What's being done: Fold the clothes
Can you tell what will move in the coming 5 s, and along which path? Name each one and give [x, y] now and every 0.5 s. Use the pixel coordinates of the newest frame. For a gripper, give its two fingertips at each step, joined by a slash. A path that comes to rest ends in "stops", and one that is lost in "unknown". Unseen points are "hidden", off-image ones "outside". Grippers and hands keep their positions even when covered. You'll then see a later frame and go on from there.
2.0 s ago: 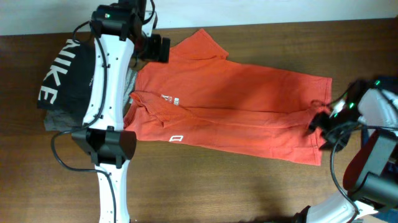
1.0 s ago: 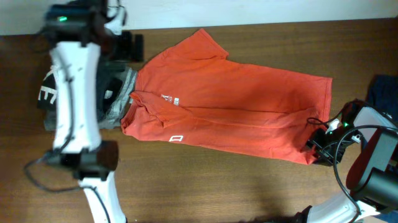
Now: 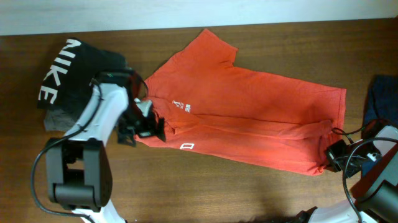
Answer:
orange-red T-shirt: [236, 111] [235, 115] [229, 122] [225, 125] stops
robot's left gripper: [138, 146]/[165, 142] [136, 138]/[157, 135] [136, 169]/[136, 169] [121, 172]/[137, 167] [125, 124]/[142, 118] [131, 101]/[150, 95] stops
robot's right gripper: [322, 167]/[322, 167] [322, 166]/[322, 167] [322, 166]/[322, 167] [335, 156]/[343, 166] [332, 133]/[342, 143] [314, 128]/[325, 137] [315, 126]/[325, 136] [317, 129]/[317, 130] [331, 129]/[331, 129] [331, 158]/[331, 159] [329, 179]/[330, 179]

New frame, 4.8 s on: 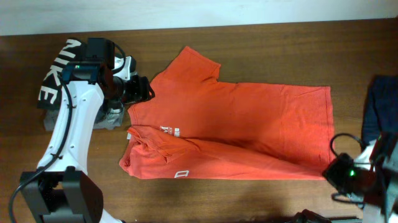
robot's left gripper: [133, 100]/[153, 95] [133, 100]/[153, 95] [133, 100]/[152, 95] [133, 100]/[153, 95] [133, 100]/[153, 95] [133, 100]/[153, 94] [133, 98]/[153, 93] [149, 50]/[172, 53] [166, 55]/[183, 58] [172, 65]/[172, 65] [169, 52]/[169, 52]
robot's right gripper: [331, 173]/[331, 173] [332, 180]/[333, 180] [324, 188]/[324, 188] [328, 181]/[328, 181] [330, 158]/[330, 159] [329, 141]/[330, 141] [325, 129]/[332, 137] [339, 84]/[349, 95] [327, 96]/[336, 107] [331, 88]/[340, 98] [334, 77]/[343, 84]

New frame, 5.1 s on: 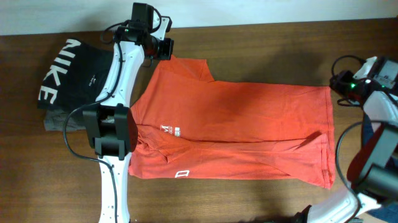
orange-red T-shirt: [226, 127] [226, 127] [226, 127] [229, 130] [230, 139] [227, 147] [225, 149] stops
robot's left gripper: [169, 52]/[169, 52] [173, 61]/[173, 61] [171, 67]/[171, 67] [158, 69]/[158, 69] [142, 90]/[142, 90] [143, 115]/[143, 115] [146, 122]/[146, 122] [141, 132]/[152, 132] [137, 104]/[150, 104] stops
robot's right gripper: [330, 79]/[339, 87] [322, 84]/[332, 91] [324, 88]/[324, 88] [339, 86]/[339, 86] [351, 110]/[351, 110] [349, 128]/[350, 128] [339, 142]/[340, 143] [331, 135]/[349, 149] [325, 145]/[344, 160] [325, 157]/[338, 168] [320, 144]/[336, 156]

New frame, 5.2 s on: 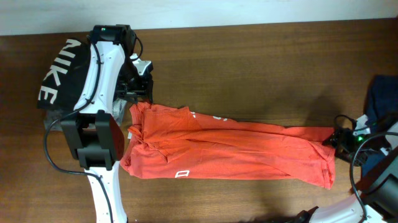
orange-red T-shirt: [223, 148] [223, 148] [223, 148] [228, 139] [229, 138] [229, 138] [229, 136] [227, 132] [224, 128] stops
robot's left gripper: [139, 103]/[151, 103] [139, 86]/[152, 86] [137, 79]/[150, 80] [137, 78]/[150, 79] [137, 79]/[151, 80] [156, 103]/[157, 103] [164, 129]/[164, 129] [161, 104]/[161, 104] [154, 94]/[169, 94] [155, 74]/[172, 75] [155, 75]/[172, 75]
robot's right gripper: [323, 143]/[337, 155] [335, 135]/[336, 135] [321, 149]/[321, 149] [324, 117]/[324, 117] [334, 115]/[340, 126] [342, 124]/[345, 130] [341, 125]/[344, 131] [342, 124]/[345, 132] [342, 125]/[355, 140] [321, 133]/[333, 142] [322, 139]/[325, 141]

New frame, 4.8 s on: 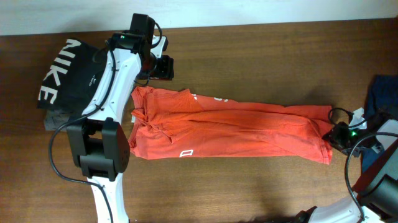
orange-red T-shirt: [223, 128] [223, 127] [237, 127] [223, 126] [215, 126] [212, 126] [211, 126] [211, 126] [211, 126] [213, 127] [208, 125]
robot's left gripper: [155, 75]/[172, 75] [155, 75]/[172, 75] [131, 64]/[151, 63] [124, 56]/[146, 56] [122, 56]/[145, 56] [122, 56]/[145, 56] [121, 59]/[146, 59] [135, 84]/[158, 82] [150, 121]/[170, 117] [161, 123]/[172, 121] [163, 126]/[165, 126]
robot's right gripper: [322, 138]/[329, 143] [328, 135]/[328, 135] [345, 120]/[345, 120] [274, 114]/[274, 114] [239, 115]/[239, 115] [222, 120]/[222, 120] [214, 118]/[223, 115] [256, 107]/[270, 107] [275, 110]/[289, 113] stops

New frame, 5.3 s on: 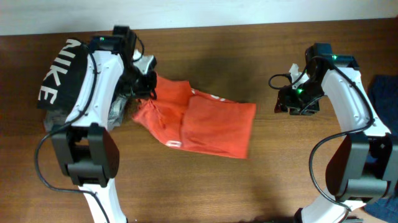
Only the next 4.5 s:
orange-red T-shirt: [197, 119] [204, 123] [213, 126] [220, 128] [221, 130] stops
robot's left gripper: [153, 98]/[155, 98] [195, 106]/[197, 107] [216, 115]/[218, 116] [228, 120]/[230, 121] [220, 116]/[222, 117] [231, 113]/[233, 114] [246, 127]/[254, 132] [220, 105]/[241, 118] [183, 83]/[208, 91] [179, 82]/[205, 89]
robot's right gripper: [276, 111]/[289, 113] [275, 111]/[289, 113] [275, 111]/[289, 113] [275, 111]/[289, 113] [266, 122]/[266, 122] [256, 130]/[257, 130] [256, 130]/[257, 130] [264, 126]/[269, 129] [243, 122]/[253, 120] [236, 122]/[246, 117]

